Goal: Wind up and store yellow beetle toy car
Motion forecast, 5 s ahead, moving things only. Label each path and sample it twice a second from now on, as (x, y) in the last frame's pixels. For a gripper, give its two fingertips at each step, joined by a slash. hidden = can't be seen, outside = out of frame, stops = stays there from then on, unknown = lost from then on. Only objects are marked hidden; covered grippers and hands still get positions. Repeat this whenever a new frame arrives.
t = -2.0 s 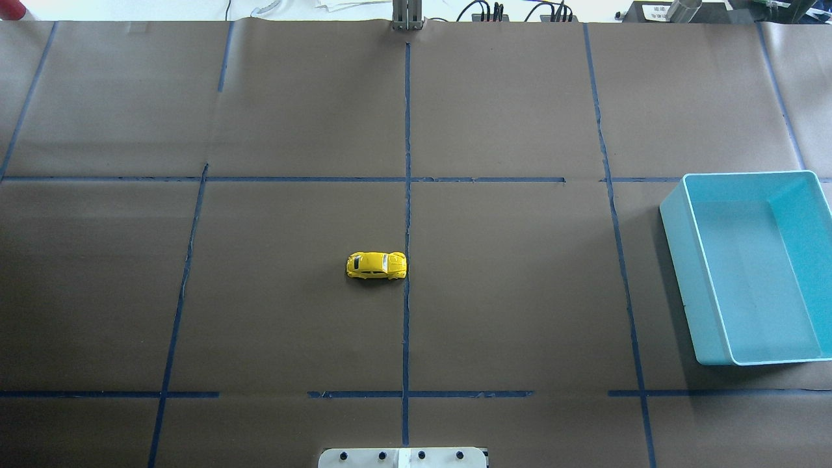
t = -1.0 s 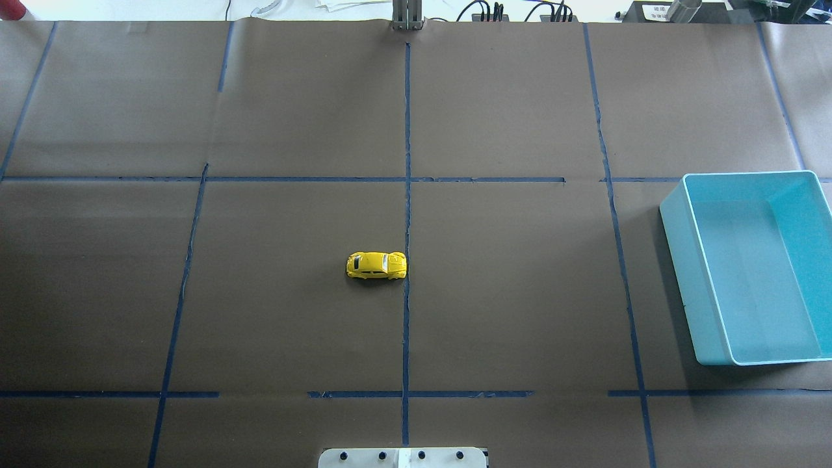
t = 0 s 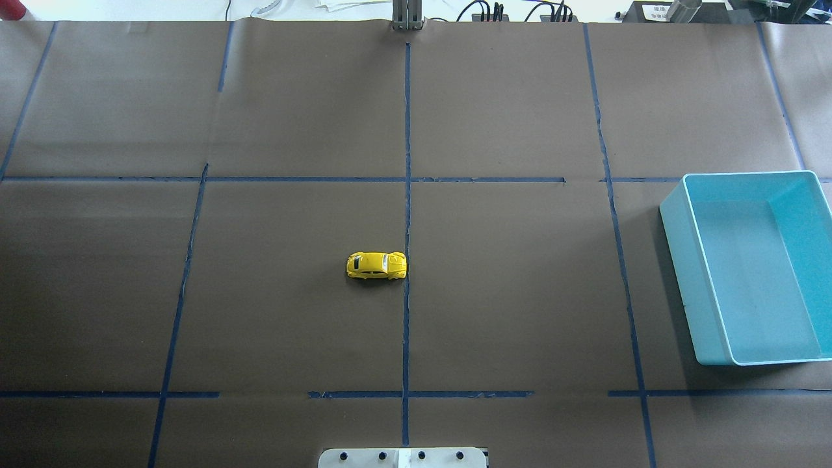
robot's left gripper: outside outside (88, 111)/(121, 150) (250, 165)/(268, 213) (334, 198)/(345, 247) (373, 219)/(374, 267) (384, 248)/(384, 295) (380, 239)/(381, 284) (378, 239)/(378, 279) (379, 243)/(379, 282) (383, 245)/(384, 282)

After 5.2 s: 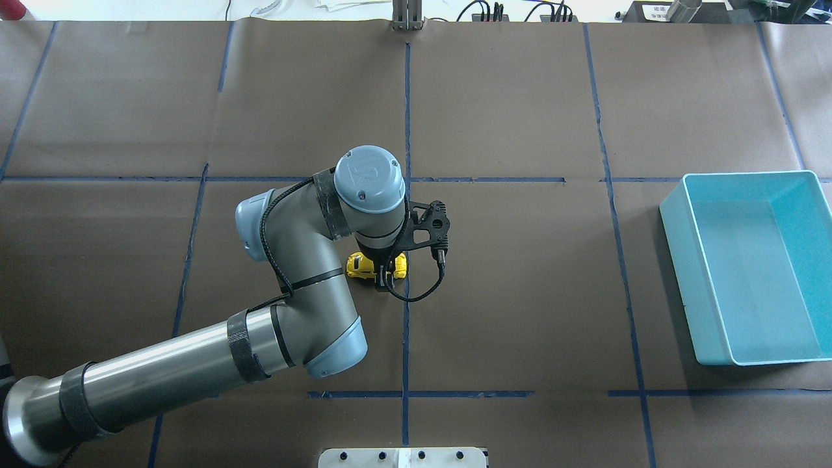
yellow beetle toy car: (377, 265) (380, 262) (384, 260) (392, 249) (394, 243) (397, 257) (401, 276) (393, 281) (368, 285) (348, 287) (327, 288)
robot's left gripper: (382, 248)/(383, 280) (381, 255)/(381, 276) (386, 248)/(386, 269) (402, 233)/(403, 254) (397, 233)/(396, 254) (403, 255)/(402, 275) (407, 266)/(406, 287) (399, 267)/(397, 287) (374, 275)/(373, 295) (355, 278)/(352, 299) (336, 275)/(333, 298)

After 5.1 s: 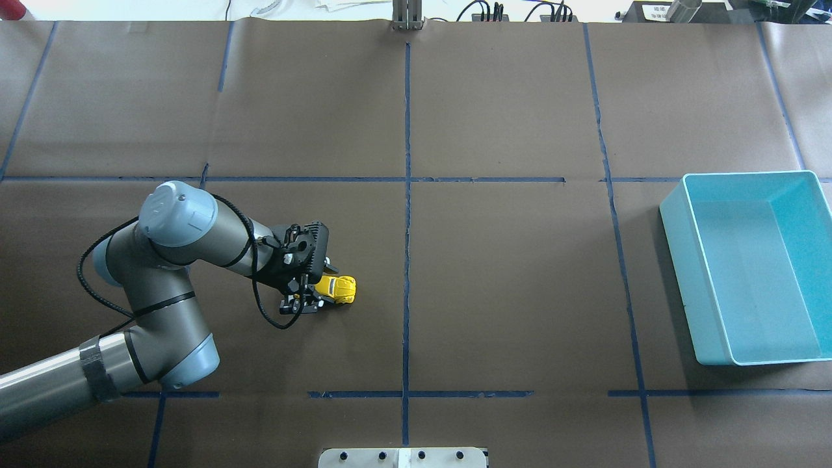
yellow beetle toy car: (325, 289) (391, 294) (575, 305) (650, 308) stops
robot's left gripper: (332, 275)/(328, 299) (277, 250)/(269, 299) (235, 229)/(228, 278) (190, 202)/(190, 250) (85, 180)/(95, 229) outside outside outside outside outside outside
robot's right gripper: outside outside outside outside outside outside (831, 167)/outside (725, 178)/(750, 154) (693, 205)/(712, 174) (657, 239)/(666, 195) (621, 289)/(628, 239)

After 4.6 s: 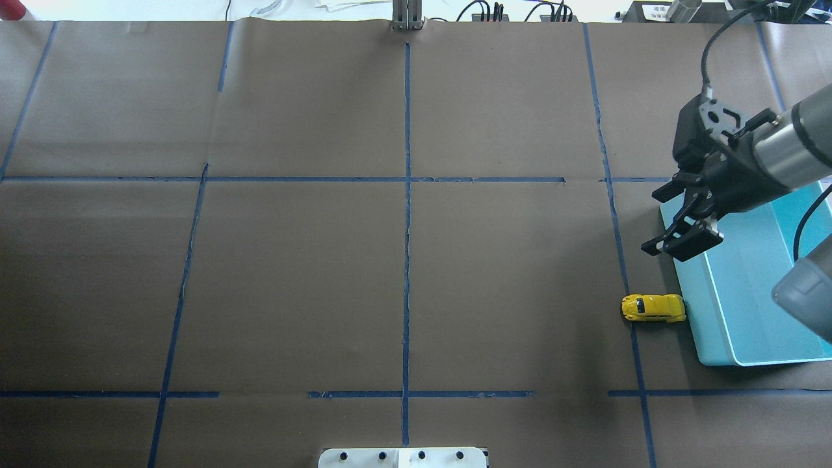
robot's right gripper: (651, 245)/(660, 200) (619, 293)/(626, 243) (632, 299)/(633, 246) (654, 301)/(647, 248) (659, 318)/(645, 267) (668, 323)/(649, 273) (667, 330)/(647, 281) (663, 331)/(644, 283) (664, 331)/(646, 284) (666, 333)/(648, 287) (661, 323)/(652, 298)

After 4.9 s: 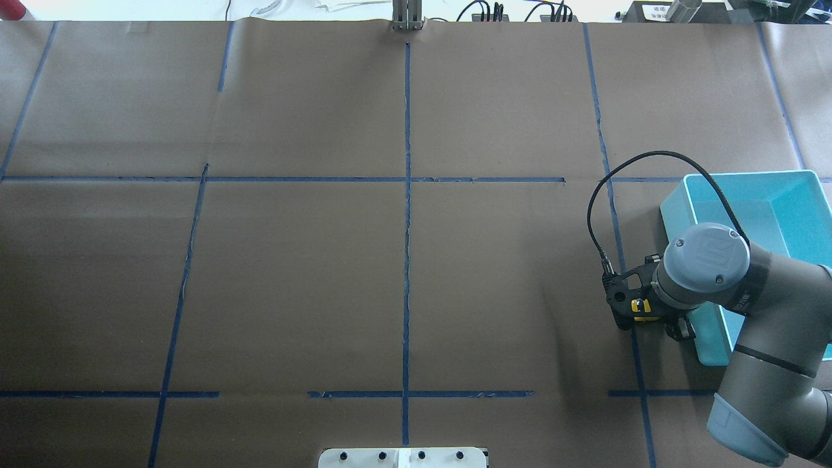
yellow beetle toy car: (653, 308) (649, 301) (638, 287) (657, 257) (704, 251) (765, 264) (764, 270) (760, 276) (747, 289) (740, 298) (740, 298)
robot's right gripper: (662, 325)/(651, 296) (660, 323)/(651, 300) (647, 303)/(639, 279) (665, 270)/(655, 245) (738, 263)/(726, 238) (782, 280)/(769, 255) (782, 289)/(771, 265) (775, 293)/(765, 270) (774, 304)/(757, 265) (770, 289)/(752, 242) (820, 229)/(815, 181)

